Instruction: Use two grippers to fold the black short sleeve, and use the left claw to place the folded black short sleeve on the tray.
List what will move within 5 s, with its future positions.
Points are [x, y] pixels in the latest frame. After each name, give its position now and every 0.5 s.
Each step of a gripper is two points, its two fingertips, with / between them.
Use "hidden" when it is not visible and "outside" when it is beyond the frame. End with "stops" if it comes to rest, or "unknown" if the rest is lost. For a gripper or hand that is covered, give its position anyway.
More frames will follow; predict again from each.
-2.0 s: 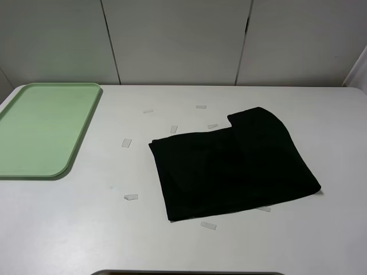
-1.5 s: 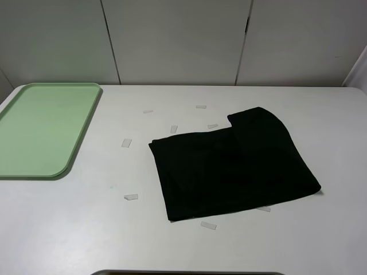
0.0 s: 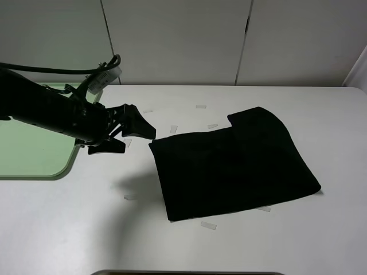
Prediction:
black short-sleeve shirt: [235, 166] [236, 167] [237, 167] [234, 168] [215, 170] [154, 163] [135, 159] [153, 157] [176, 151] [189, 153] [196, 156]
left gripper: [155, 135]/[124, 148] [166, 143]/[141, 156] [178, 152]/[158, 164] [182, 158]/[168, 169] [156, 156]/[150, 162] [107, 142]/[102, 146] [95, 128]/[91, 130] [138, 114]/[134, 116] [183, 114]/[178, 117] [216, 128]/[212, 131] [233, 146]/[228, 149]

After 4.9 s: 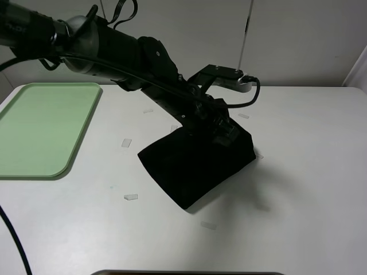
left gripper: [232, 143]/[227, 146] [236, 157]/[231, 159] [243, 167]/[216, 167] [234, 125]/[207, 129] [222, 94]/[203, 102] [244, 128]/[235, 136] [253, 147]/[246, 155] [249, 109]/[246, 125] [209, 88]/[185, 87] [191, 104]/[168, 105] [184, 111]/[163, 114]

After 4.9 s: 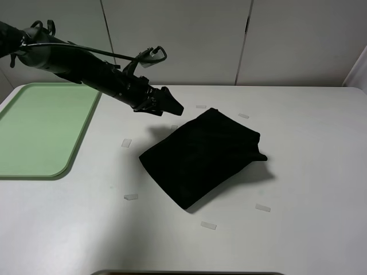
black short-sleeve shirt: [200, 155] [200, 155] [200, 155] [201, 156] [198, 154] [176, 145] [123, 134] [75, 123] [50, 117] [47, 121] [46, 121]
left gripper: [182, 111]/[162, 114] [192, 112]/[170, 117] [210, 123]/[192, 132] [216, 133]/[205, 137] [209, 130]/[205, 133] [188, 121]/[185, 124] [139, 112]/[136, 115] [93, 103]/[90, 106] [65, 99]/[62, 102] [56, 98]/[51, 101] [55, 100]/[42, 103]

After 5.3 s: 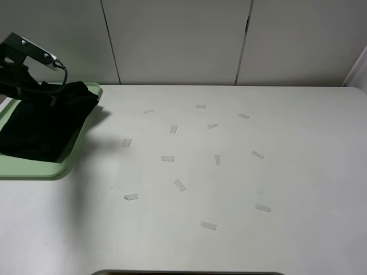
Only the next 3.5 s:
left gripper: [56, 102]/[37, 104] [76, 121]/[53, 123] [72, 105]/[45, 108] [30, 54]/[9, 60] outside outside outside outside

